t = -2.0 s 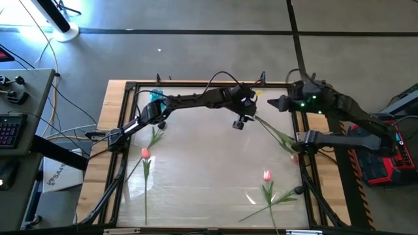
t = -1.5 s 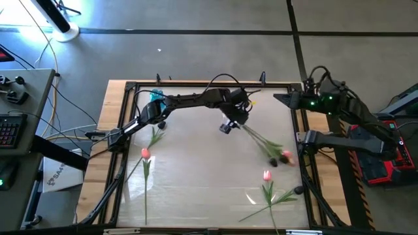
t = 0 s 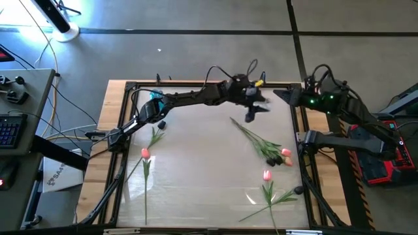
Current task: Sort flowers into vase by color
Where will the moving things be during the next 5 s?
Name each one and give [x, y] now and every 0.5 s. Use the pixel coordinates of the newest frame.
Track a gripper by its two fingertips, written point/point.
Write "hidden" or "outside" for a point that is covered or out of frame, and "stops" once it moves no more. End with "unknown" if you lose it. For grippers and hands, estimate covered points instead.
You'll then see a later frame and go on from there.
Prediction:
robot's left gripper: [270, 102]/[269, 109] [276, 96]/[276, 102] [273, 102]/[275, 107] [271, 101]/[274, 109] [273, 101]/[276, 111] [270, 105]/[273, 117] [270, 102]/[273, 114] [251, 110]/[252, 121] [253, 122]/[254, 129] [251, 126]/[253, 131] [254, 130]/[254, 136]
robot's right gripper: [274, 91]/[277, 91] [274, 93]/[276, 93] [273, 96]/[276, 95] [273, 99]/[275, 99] [273, 103]/[276, 104] [274, 106]/[278, 106] [274, 107]/[278, 106] [274, 109]/[277, 107] [273, 108]/[276, 106] stops

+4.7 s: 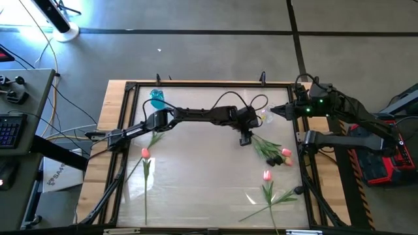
robot's left gripper: [253, 129]/[253, 134] [252, 131]/[252, 137] [252, 133]/[252, 136] [251, 134]/[251, 134] [252, 130]/[252, 132] [250, 131]/[250, 135] [247, 133]/[247, 133] [249, 130]/[249, 130] [250, 130]/[250, 130] [250, 118]/[250, 118] [245, 128]/[245, 131]
robot's right gripper: [271, 110]/[274, 108] [271, 109]/[274, 108] [271, 109]/[274, 108] [271, 108]/[274, 107] [270, 108]/[273, 107] [270, 108]/[273, 108] [270, 108]/[273, 108] [269, 106]/[272, 106] [269, 106]/[272, 105] [272, 119]/[277, 121] [271, 117]/[276, 119]

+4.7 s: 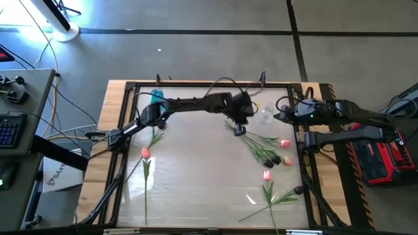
pink tulip: [261, 136] [261, 136] [261, 136] [267, 131] [280, 97] [291, 73] [297, 74] [299, 81] [293, 86] [291, 86] [287, 88]
robot's left gripper: [247, 123]/[247, 124] [244, 129]/[244, 132] [243, 131]/[243, 131] [247, 129]/[247, 129] [259, 111]/[259, 111] [268, 86]/[268, 86] [272, 95]/[272, 95] [273, 99]/[273, 99] [264, 103]/[264, 105] stops
robot's right gripper: [274, 117]/[279, 119] [271, 117]/[276, 119] [270, 117]/[275, 119] [274, 118]/[278, 120] [290, 106]/[289, 105] [291, 92]/[292, 90] [287, 81]/[290, 78] [287, 83]/[287, 83] [286, 87]/[287, 87] [289, 84]/[289, 84] [282, 90]/[283, 90]

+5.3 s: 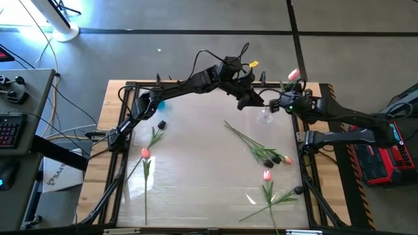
pink tulip: [261, 144] [261, 144] [261, 144] [261, 144] [261, 144] [261, 144] [261, 144] [261, 145] [261, 145] [263, 142] [270, 126]
clear glass vase: [267, 114] [269, 112] [277, 107] stops
robot's left gripper: [263, 102]/[263, 105] [261, 97]/[262, 100] [261, 94]/[261, 97] [258, 98]/[258, 101] [253, 112]/[253, 117] [254, 132]/[253, 138] [250, 133]/[250, 138] [250, 134]/[249, 139] [247, 136]/[247, 139] [246, 138]/[246, 138] [251, 125]/[251, 125]
robot's right gripper: [280, 93]/[281, 93] [279, 95]/[280, 95] [282, 93]/[282, 93] [277, 97]/[281, 96] [274, 99]/[282, 100] [272, 103]/[277, 104] [272, 103]/[276, 105] [272, 104]/[276, 105] [272, 104]/[275, 105] [271, 103]/[275, 104] [273, 89]/[272, 91]

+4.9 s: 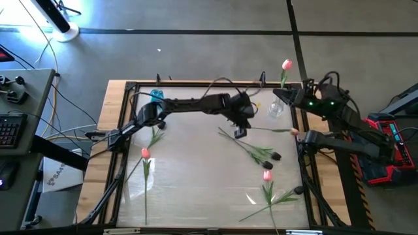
pink tulip: [269, 129] [279, 106] [289, 82] [292, 70] [292, 82] [287, 87] [298, 87] [306, 88] [301, 91] [296, 93] [292, 96]
robot's left gripper: [250, 127]/[250, 127] [251, 107]/[251, 107] [260, 88]/[260, 88] [262, 82]/[262, 82] [262, 91]/[262, 91] [260, 97]/[260, 98] [254, 101]/[254, 103] [254, 102]/[254, 105] [253, 101]/[253, 104] [252, 108]/[253, 111] [248, 112]/[248, 115]
robot's right gripper: [273, 90]/[272, 91] [289, 88]/[281, 88] [294, 91]/[286, 90] [285, 82]/[282, 82] [288, 78]/[286, 77] [280, 84]/[280, 84] [282, 94]/[282, 94] [305, 86]/[305, 86] [302, 87]/[302, 87] [291, 90]/[292, 90] [285, 90]/[293, 90]

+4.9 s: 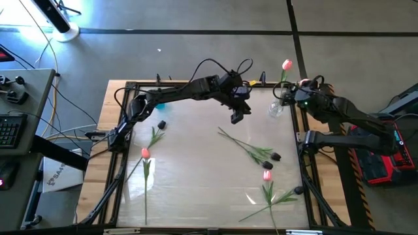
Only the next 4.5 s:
black tulip: [253, 146] [253, 146] [253, 146] [253, 146] [253, 146] [257, 137] [262, 117] [268, 89] [273, 68] [276, 79]
robot's left gripper: [250, 110]/[250, 113] [247, 120]/[247, 123] [250, 131]/[250, 134] [246, 144]/[245, 147] [245, 143]/[245, 145] [249, 136]/[249, 136] [253, 124]/[253, 124] [253, 94]/[253, 94] [259, 78]/[259, 78] [263, 88]/[263, 88]
robot's right gripper: [287, 90]/[295, 90] [287, 85]/[295, 86] [306, 69]/[314, 70] [295, 74]/[303, 73] [294, 75]/[301, 73] [288, 83]/[291, 79] [286, 107]/[287, 102] [284, 109]/[284, 103] [278, 95]/[278, 87] [260, 81]/[262, 72]

